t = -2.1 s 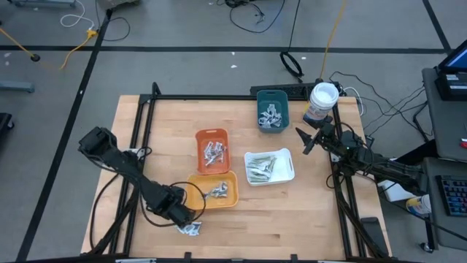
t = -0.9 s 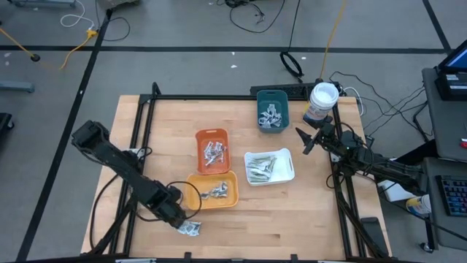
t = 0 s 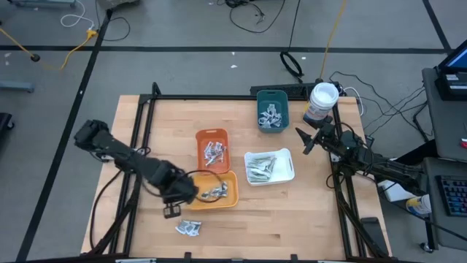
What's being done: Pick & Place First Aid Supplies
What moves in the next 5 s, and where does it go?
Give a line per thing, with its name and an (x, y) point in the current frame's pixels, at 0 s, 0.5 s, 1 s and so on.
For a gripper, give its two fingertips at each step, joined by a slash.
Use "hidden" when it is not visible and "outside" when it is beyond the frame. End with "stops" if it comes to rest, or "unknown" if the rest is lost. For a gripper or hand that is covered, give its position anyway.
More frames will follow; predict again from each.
robot's left gripper: (171, 198)/(171, 198) (200, 190)/(200, 190) (205, 187)/(206, 193) (197, 196)/(198, 211) (180, 222)/(179, 237) (187, 220)/(189, 234) (187, 220)/(189, 233) (186, 227)/(186, 230) (178, 226)/(178, 227) (169, 218)/(169, 218) (188, 191)/(188, 191)

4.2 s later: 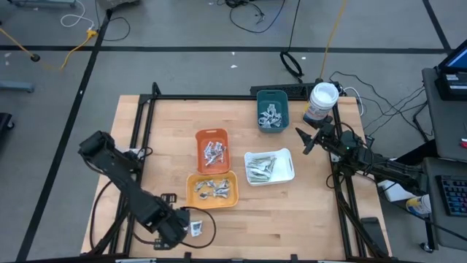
robot's left gripper: (172, 225)/(172, 225) (178, 208)/(178, 208) (194, 185)/(194, 185) (207, 182)/(207, 182) (217, 190)/(217, 190) (213, 184)/(218, 195) (203, 193)/(212, 203) (182, 209)/(191, 219) (171, 217)/(180, 227) (178, 220)/(187, 229) (179, 222)/(183, 226)

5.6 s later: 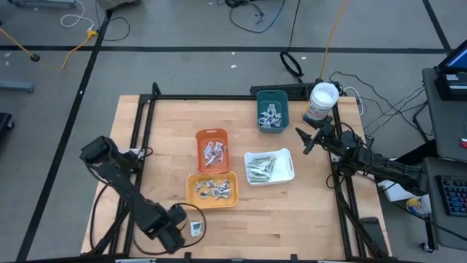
yellow tray: (212, 190) (212, 190) (212, 190) (212, 190) (212, 190) (211, 192) (210, 200) (209, 209) (208, 212) (212, 208) (215, 198)
small white sachet: (204, 185) (204, 185) hidden hidden hidden hidden hidden hidden (204, 205) hidden hidden
small white sachet: (215, 192) (215, 192) hidden hidden hidden hidden hidden hidden (212, 214) (215, 211) (219, 202)
small white sachet: hidden hidden hidden hidden hidden (207, 194) hidden hidden (201, 213) hidden hidden
robot's left gripper: (169, 230)/(169, 231) (163, 225)/(164, 226) (198, 201)/(198, 201) (209, 190)/(209, 190) (208, 187)/(212, 191) (201, 188)/(215, 197) (192, 205)/(209, 212) (184, 220)/(202, 225) (186, 216)/(204, 221) (188, 233)/(206, 238) (199, 210)/(217, 213)

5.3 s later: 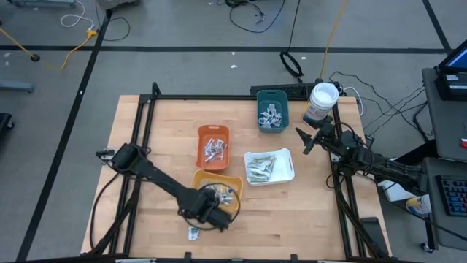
small white sachet: (193, 232) hidden hidden hidden hidden hidden hidden hidden hidden hidden (223, 188)
robot's left gripper: (196, 215)/(213, 220) (186, 233)/(204, 236) (185, 232)/(201, 237) (188, 239)/(191, 241) (178, 250)/(178, 251) (182, 237)/(182, 237) (207, 201)/(207, 201) (216, 187)/(216, 187) (215, 176)/(220, 189) (205, 129)/(212, 146) (163, 94)/(177, 102)

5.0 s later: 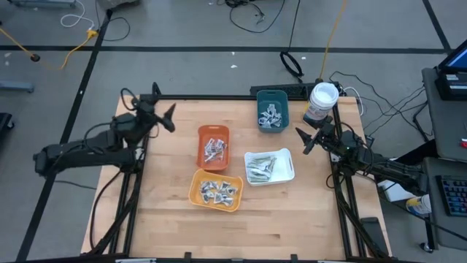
robot's left gripper: (163, 94)/(177, 102) (154, 101)/(167, 107) (153, 105)/(167, 111) (144, 104)/(159, 108) (165, 111)/(175, 119) stops

